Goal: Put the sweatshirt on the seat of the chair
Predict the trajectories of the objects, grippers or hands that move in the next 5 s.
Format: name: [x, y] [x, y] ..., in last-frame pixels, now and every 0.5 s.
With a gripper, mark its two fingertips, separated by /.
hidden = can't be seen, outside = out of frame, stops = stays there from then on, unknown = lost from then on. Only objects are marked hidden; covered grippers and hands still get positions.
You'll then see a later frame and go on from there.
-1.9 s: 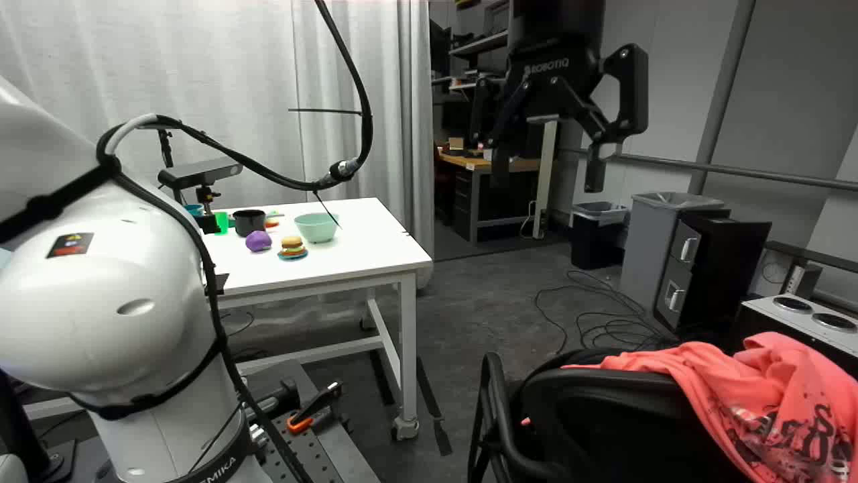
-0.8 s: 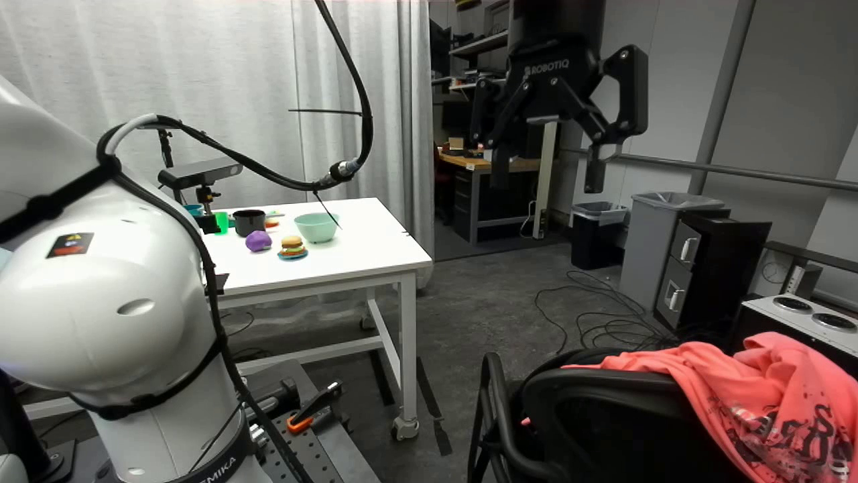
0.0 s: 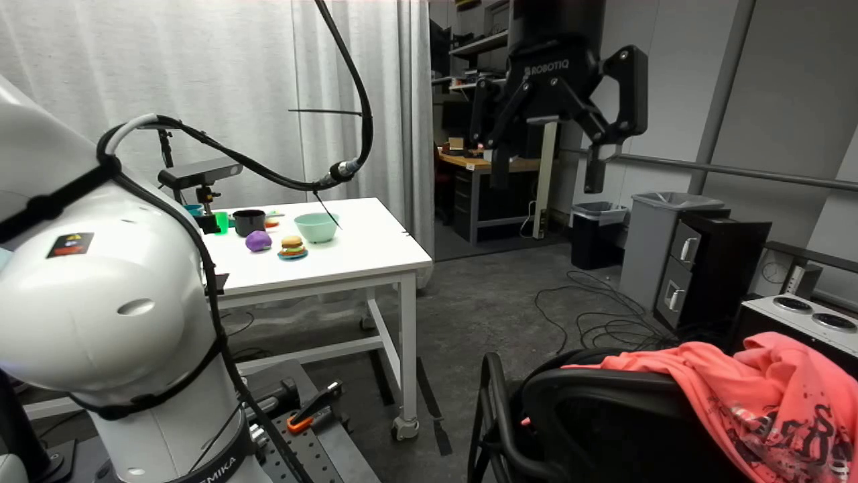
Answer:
gripper: [595, 192]/[506, 189] [607, 186]/[520, 186] [611, 185]/[525, 185] [630, 186]/[544, 187] [682, 236]/[603, 224] [732, 282]/[653, 259] [791, 337]/[703, 297] [819, 375]/[733, 321] [820, 375]/[734, 321] [830, 398]/[749, 342] [824, 420]/[749, 363]

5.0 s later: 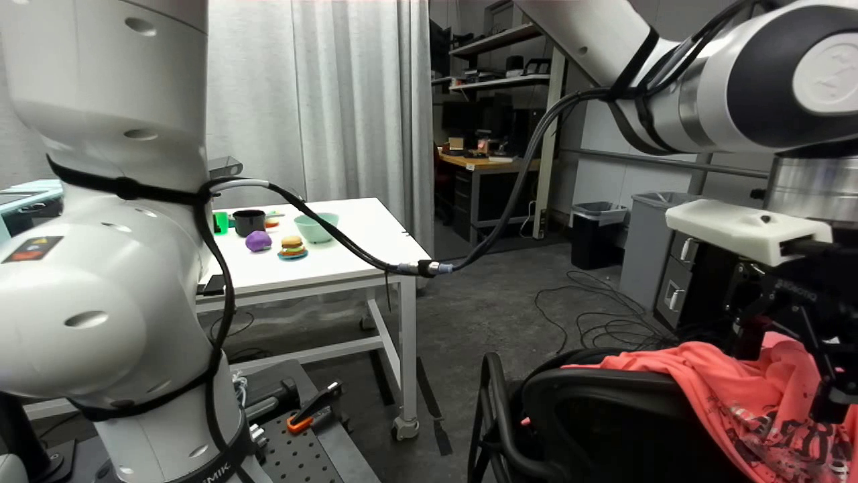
coral pink printed sweatshirt: [748, 400] [749, 402] [749, 401] [756, 396] [740, 357] [706, 326] [638, 318] [586, 306] [551, 289] [597, 294] [639, 321]
gripper: [824, 420]/[749, 363] [816, 424]/[760, 381] [798, 414]/[786, 404] [806, 387]/[799, 382] [785, 293]/[780, 290] [711, 221]/[707, 219] [609, 212]/[607, 210] [541, 212]/[539, 210] [520, 202]/[518, 200] [600, 184]/[598, 181] [684, 214]/[682, 212]

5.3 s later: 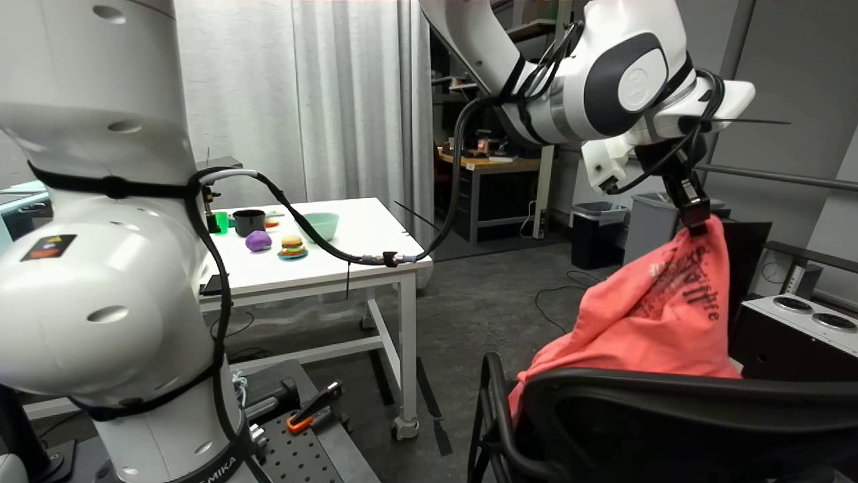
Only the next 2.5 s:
coral pink printed sweatshirt: [645, 341] [636, 353] [627, 365] [619, 377] stops
gripper: [698, 232]/[693, 224] [705, 248]/[689, 222] [715, 263]/[688, 237] [735, 248]/[698, 226] [721, 240]/[683, 217] [716, 241]/[678, 217]

